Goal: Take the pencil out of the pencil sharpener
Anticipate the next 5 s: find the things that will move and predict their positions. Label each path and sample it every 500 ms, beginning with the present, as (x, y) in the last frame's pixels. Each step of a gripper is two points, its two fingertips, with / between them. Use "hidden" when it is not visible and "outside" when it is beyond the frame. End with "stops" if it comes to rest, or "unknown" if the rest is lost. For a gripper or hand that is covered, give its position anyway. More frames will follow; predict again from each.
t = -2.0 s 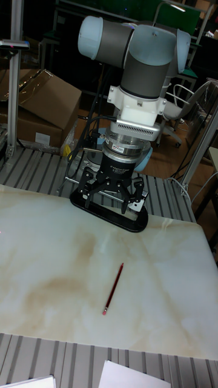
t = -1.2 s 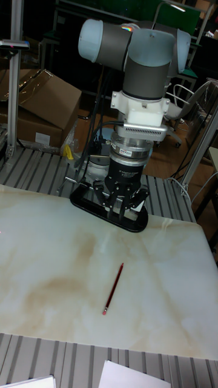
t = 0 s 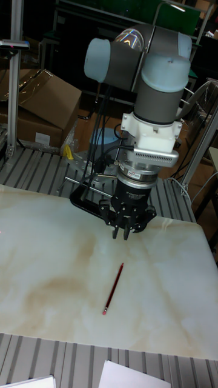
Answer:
black two-finger gripper: (114, 238)/(125, 240) (119, 240)/(129, 241) (124, 241)/(132, 242) (118, 253)/(129, 254) (113, 261)/(126, 264) (111, 266)/(125, 269) (118, 269)/(132, 272) (122, 275)/(137, 277) (120, 282)/(135, 284) (118, 289)/(133, 292) (111, 290)/(126, 293)

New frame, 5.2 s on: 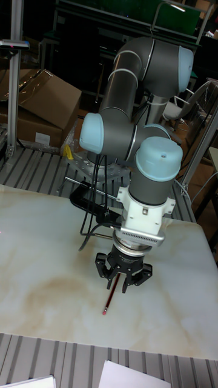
black two-finger gripper: (108, 289)/(124, 293) (106, 292)/(121, 296) (105, 294)/(120, 298) (106, 293)/(119, 297) (107, 293)/(119, 297) (108, 294)/(120, 298) (109, 296)/(120, 300) (107, 296)/(117, 299) (107, 295)/(117, 299) (108, 295)/(116, 299) (113, 295)/(116, 297)

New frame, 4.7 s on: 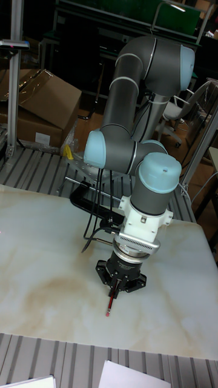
red pencil: (114, 289) (114, 290) (114, 290) (114, 290) (114, 290) (114, 290) (114, 290) (113, 282) (109, 273) (107, 256) (107, 242)
black two-finger gripper: (110, 296)/(115, 298) (115, 295)/(117, 295) (110, 293)/(121, 296) (110, 297)/(120, 300) (109, 299)/(119, 303) (109, 300)/(115, 302) (109, 300)/(114, 302) (108, 292)/(113, 294) (104, 283)/(109, 285) (101, 265)/(106, 267) (102, 251)/(106, 253)

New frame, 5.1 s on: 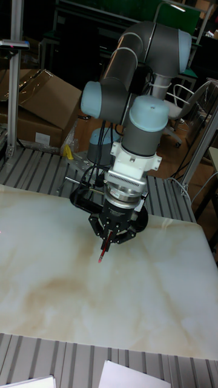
red pencil: (108, 241) (116, 235) (117, 231) (119, 227) (120, 227) (124, 225) (128, 224) (129, 221) (127, 220) stops
black two-finger gripper: (102, 250)/(107, 251) (110, 243)/(115, 245) (112, 239)/(116, 241) (113, 236)/(118, 237) (114, 235)/(119, 236) (119, 233)/(123, 235) (124, 232)/(128, 234) (125, 228)/(129, 230) (123, 228)/(127, 229) stops

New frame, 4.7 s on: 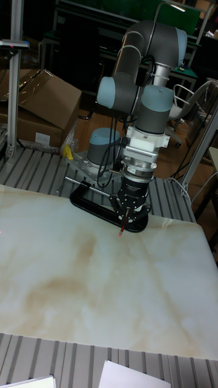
red pencil: (126, 219) (127, 220) (127, 221) (128, 219) (128, 218) (129, 217) (129, 217) (129, 217) (130, 216) (131, 215) (132, 214)
black two-finger gripper: (122, 227)/(126, 229) (122, 228)/(127, 229) (123, 228)/(127, 230) (123, 227)/(128, 229) (124, 226)/(128, 228) (124, 225)/(129, 227) (124, 225)/(129, 226) (125, 224)/(129, 226) (125, 223)/(130, 225) (127, 222)/(131, 223) (128, 221)/(132, 222)

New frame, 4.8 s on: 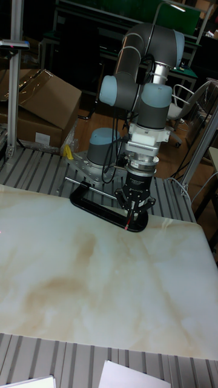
black two-finger gripper: (127, 221)/(132, 223) (128, 221)/(132, 222) (128, 220)/(132, 222) (128, 219)/(133, 221) (129, 218)/(133, 219) (129, 217)/(134, 218) (128, 216)/(134, 218) (128, 215)/(133, 216) (126, 214)/(128, 215) (117, 219)/(119, 220) (108, 224)/(110, 224)

